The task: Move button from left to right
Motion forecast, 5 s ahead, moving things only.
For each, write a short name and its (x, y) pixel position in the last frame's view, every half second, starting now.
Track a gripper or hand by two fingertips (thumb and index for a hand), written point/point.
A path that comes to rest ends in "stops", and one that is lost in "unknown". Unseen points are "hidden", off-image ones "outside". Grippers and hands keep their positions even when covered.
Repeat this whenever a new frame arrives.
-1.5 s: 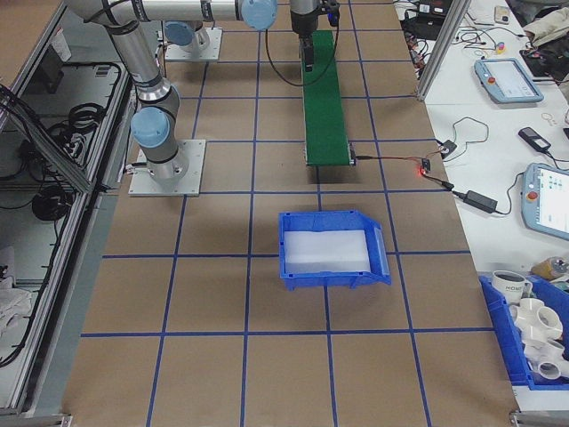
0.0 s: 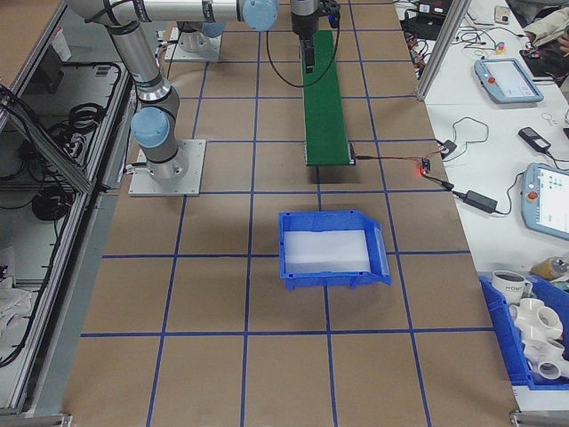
robot's left gripper: outside outside outside outside outside outside outside outside outside (322, 2)/(322, 2) (324, 23)/(324, 23)

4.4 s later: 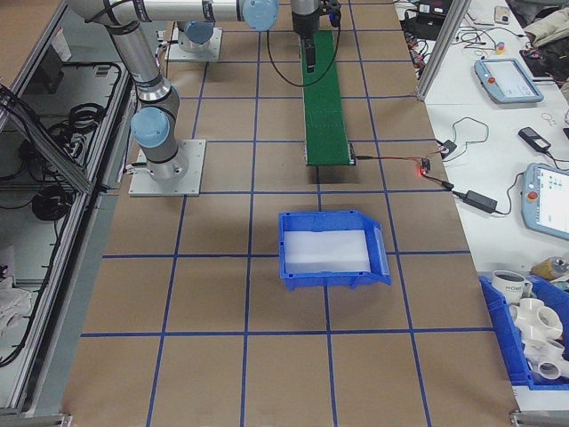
robot's left gripper: outside (324, 21)/(324, 21) (323, 30)/(322, 34) (323, 25)/(322, 35) (319, 22)/(320, 32) outside/(316, 1) outside outside outside outside outside
robot's right gripper: (308, 55)/(311, 73) (309, 58)/(312, 77) (310, 59)/(313, 78) (310, 60)/(313, 78) (310, 60)/(313, 79) (311, 60)/(314, 79) (315, 61)/(319, 80) (324, 65)/(329, 85) (327, 71)/(331, 91) (333, 82)/(338, 102) (339, 93)/(340, 115)

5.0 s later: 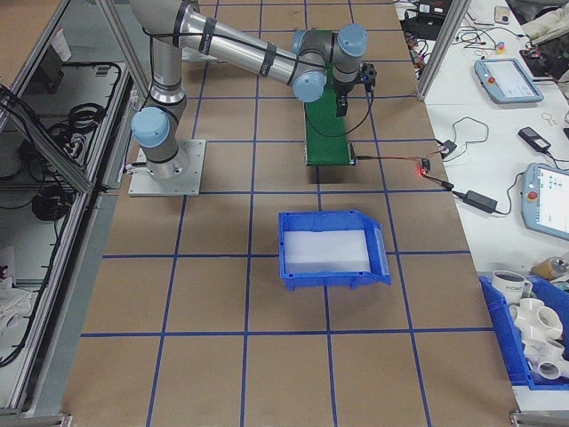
green-capped push button: hidden hidden hidden hidden (325, 112) (326, 118) (327, 123) (331, 121) (332, 136) (331, 162) (333, 198)
robot's right gripper: (339, 94)/(340, 116) (337, 94)/(336, 116) (335, 92)/(333, 114) (333, 93)/(330, 115) (333, 95)/(330, 117) (331, 107)/(329, 120) (328, 123)/(328, 123) (332, 125)/(332, 125) (335, 128)/(335, 128) (330, 166)/(330, 166) (331, 210)/(331, 210)

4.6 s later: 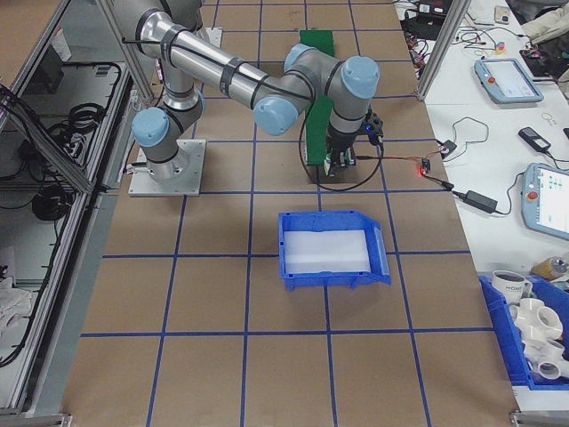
green-capped push button: (331, 165) (333, 202) (333, 232) (329, 240) (326, 244) stops
person's hand: outside outside outside outside outside (524, 32)/(509, 29) (520, 34)/(508, 32) (515, 38)/(505, 37) (510, 41)/(503, 42) outside outside
robot's right gripper: (330, 170)/(330, 170) (332, 214)/(332, 214) (333, 235)/(333, 235) (328, 242)/(328, 242) (324, 241)/(327, 253) (321, 235)/(328, 262) (318, 222)/(324, 250) (317, 144)/(318, 169) (315, 70)/(313, 89) (308, 48)/(307, 65) (306, 50)/(308, 67)

